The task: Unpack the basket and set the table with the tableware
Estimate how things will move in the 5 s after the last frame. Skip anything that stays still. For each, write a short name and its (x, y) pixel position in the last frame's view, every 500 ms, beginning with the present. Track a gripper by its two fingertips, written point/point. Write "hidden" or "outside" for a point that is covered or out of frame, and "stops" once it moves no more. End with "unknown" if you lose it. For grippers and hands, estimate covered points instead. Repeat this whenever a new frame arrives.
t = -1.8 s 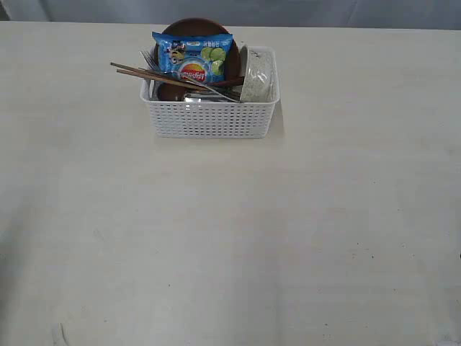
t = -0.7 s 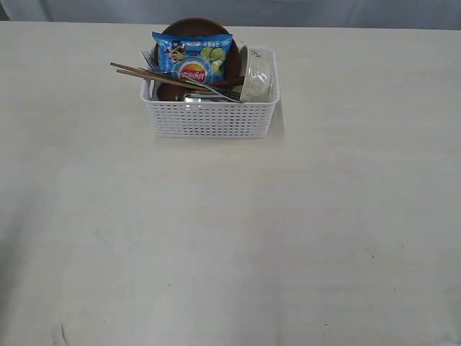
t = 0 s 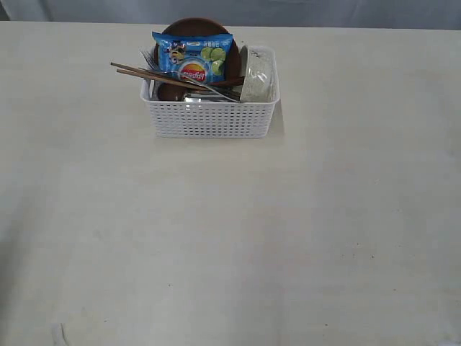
metal fork: (190, 79) (190, 79) (190, 79) (191, 78) (194, 71) (193, 43) (192, 47) (137, 160) (169, 213) (158, 213) (152, 213)
robot's right gripper: outside (197, 53)/(222, 46) (193, 88)/(214, 79) (191, 93)/(210, 84) (197, 84)/(199, 83) (191, 43)/(192, 42) (180, 38)/(181, 38) (135, 157)/(136, 157) (169, 212)/(171, 212) (163, 207)/(166, 208) (145, 202)/(171, 198)

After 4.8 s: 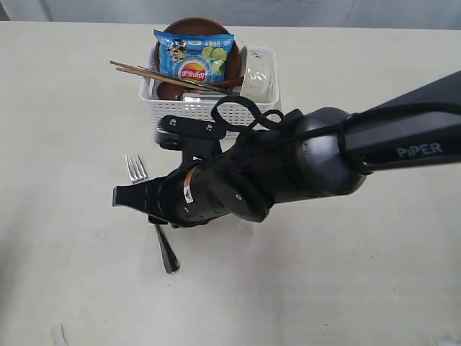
robot's right gripper: (152, 207)/(177, 208) (154, 137)/(181, 132) (191, 61)/(213, 53) (172, 88)/(192, 78) (176, 94)/(199, 79) (189, 82)/(190, 82) (193, 69)/(193, 68) (188, 89)/(203, 72) (201, 91)/(214, 76) (210, 89)/(210, 89) (167, 98)/(189, 79)

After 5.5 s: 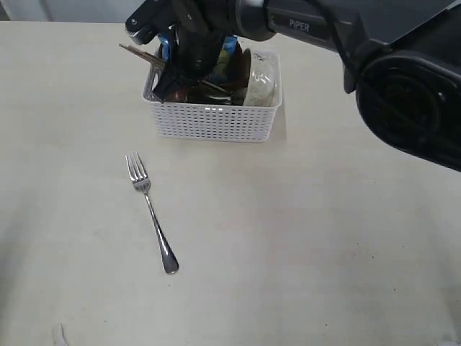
metal table knife: (192, 76) (193, 68) (193, 55) (184, 36) (144, 99) (101, 218) (91, 256) (101, 235) (104, 228) stops
wooden chopstick: (184, 75) (179, 86) stops
wooden chopstick: (177, 74) (171, 81) stops
robot's right gripper: (186, 86)/(193, 79) (193, 73)/(194, 72) (188, 53)/(189, 52) outside (123, 57)/(124, 57) (65, 200)/(67, 200) (82, 222)/(83, 222) (96, 200)/(105, 201) (118, 172)/(145, 169) (140, 203)/(167, 195) (140, 219)/(164, 207)

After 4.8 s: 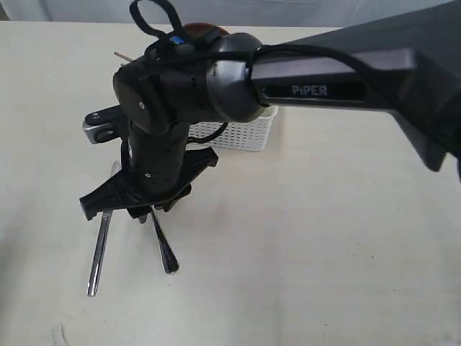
metal fork: (152, 213) (152, 213) (164, 212) (147, 220) (130, 228) (123, 240) (128, 228) stops
robot's right gripper: (139, 218)/(164, 206) (143, 212)/(167, 201) (160, 209)/(163, 208) (131, 225)/(135, 225) (128, 224)/(132, 224) (122, 233)/(125, 233) (125, 224)/(129, 225) (117, 223)/(135, 223) (116, 212)/(146, 212) (158, 93)/(192, 95) (179, 92)/(208, 83)

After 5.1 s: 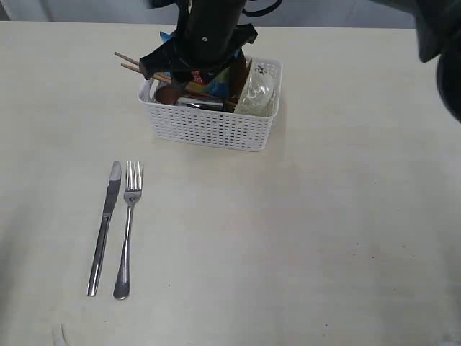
wooden chopstick: (179, 86) (179, 86) (179, 84) (175, 69) (175, 50) (247, 11) (400, 59) (416, 155) (369, 188) (356, 191) (352, 192)
wooden chopstick: (171, 81) (171, 81) (172, 79) (172, 65) (175, 48) (246, 9) (398, 55) (413, 151) (398, 169) stops
dark wooden spoon: (196, 99) (196, 99) (195, 100) (189, 101) (184, 102) stops
white plastic basket: (210, 103) (210, 103) (209, 104) (204, 107) (200, 110) stops
robot's right gripper: (175, 91)/(203, 81) (163, 86)/(188, 75) (162, 94)/(186, 81) (175, 83)/(178, 81) (168, 50)/(172, 47) outside (380, 43)/(385, 40) (405, 140)/(410, 139) (379, 130)/(405, 126) (162, 52)/(193, 49) (146, 82)/(171, 75)

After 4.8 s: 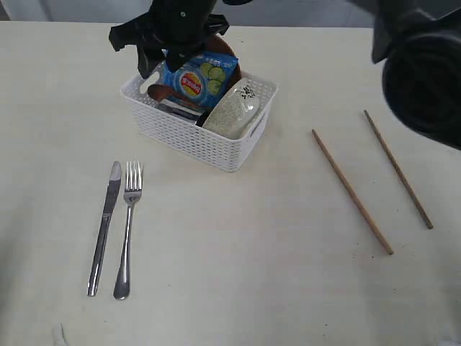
dark wooden spoon: (184, 102) (186, 102) (190, 98) (189, 89) (187, 34) (259, 23) (376, 80) (385, 145) (376, 167) (374, 168) (371, 168)
robot's right gripper: (140, 73)/(168, 68) (154, 93)/(176, 84) (170, 87)/(174, 85) (166, 75)/(169, 72) (151, 19)/(155, 17) outside (361, 61)/(366, 60) (368, 126)/(373, 125) (349, 136)/(373, 133) (290, 43)/(317, 48) (204, 82)/(236, 81)

